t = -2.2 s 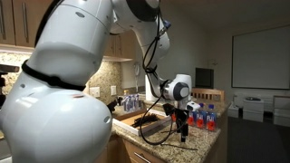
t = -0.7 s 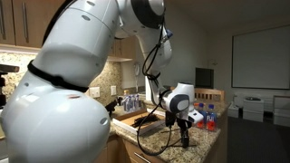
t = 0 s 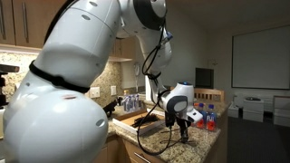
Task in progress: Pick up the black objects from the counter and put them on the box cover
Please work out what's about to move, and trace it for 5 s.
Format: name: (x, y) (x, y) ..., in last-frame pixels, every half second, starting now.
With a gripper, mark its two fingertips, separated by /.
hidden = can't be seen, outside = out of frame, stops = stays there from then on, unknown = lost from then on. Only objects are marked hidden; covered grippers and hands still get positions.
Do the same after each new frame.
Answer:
thin black stick: (178, 142) (178, 133) (173, 119) (162, 110) (156, 107) (152, 106) (151, 108) (152, 111) (157, 115) (158, 117) (159, 118)
gripper: (183, 143)/(183, 142) (183, 135)/(183, 135) (177, 120)/(177, 119) (163, 110)/(163, 109) (154, 109)/(153, 109) (154, 105)/(153, 105) (151, 108)/(150, 107) (153, 107)/(150, 104) (159, 107)/(157, 103) (160, 113)/(160, 108) (162, 120)/(165, 114)

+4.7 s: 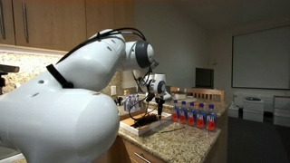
thin black stick: (159, 118) (159, 118) (159, 118) (159, 119) (159, 119) (160, 119) (160, 119) (161, 118) (162, 108) (161, 98) (159, 95)
gripper: (160, 118)/(161, 113) (164, 117)/(167, 111) (157, 119)/(161, 112) (159, 123)/(164, 116) (162, 122)/(166, 115) (164, 122)/(167, 115) (163, 121)/(165, 118) (164, 121)/(164, 120) (166, 110)/(166, 109) (163, 98)/(163, 98) (162, 94)/(162, 94)

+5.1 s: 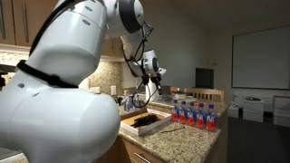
thin black stick: (159, 94) (152, 102) (149, 106) (148, 109) (149, 112) (149, 114) (149, 116) stops
gripper: (161, 95)/(161, 94) (153, 103)/(153, 102) (150, 108)/(149, 108) (148, 109)/(147, 109) (150, 109)/(146, 107) (155, 105)/(150, 103) (163, 101)/(157, 98) (174, 110)/(167, 106) (186, 118)/(177, 114) (185, 119)/(176, 114) (184, 126)/(175, 122)

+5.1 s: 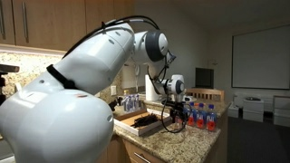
gripper: (183, 127)/(175, 123) (182, 130)/(173, 127) (178, 129)/(173, 127) (175, 128)/(175, 127) (175, 128)/(175, 127) (174, 123)/(174, 123) (168, 114)/(168, 114) (164, 113)/(162, 113) (171, 122)/(165, 120) (173, 125)/(164, 122) (176, 129)/(167, 126)

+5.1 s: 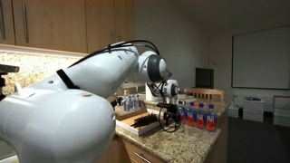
gripper: (176, 129)/(167, 126) (173, 129)/(169, 127) (170, 127)/(170, 127) (170, 126)/(170, 126) (167, 123)/(167, 123) (167, 121)/(167, 121) (167, 124)/(164, 123) (168, 127)/(161, 124) (171, 128)/(161, 124) (173, 129)/(164, 126) (173, 130)/(163, 126)

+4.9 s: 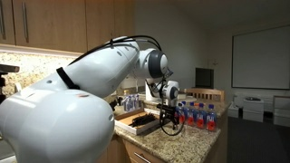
thin black stick: (166, 127) (166, 127) (166, 127) (166, 127) (167, 127) (169, 127) (169, 125) (170, 123) (170, 120) (164, 114) (151, 112)
gripper: (173, 130)/(164, 126) (172, 129)/(162, 125) (172, 129)/(163, 126) (173, 129)/(164, 126) (174, 130)/(170, 129) (175, 133)/(175, 133) (176, 131)/(175, 132) (175, 129)/(174, 129) (175, 123)/(175, 123) (167, 115)/(166, 116) (155, 110)/(155, 110)

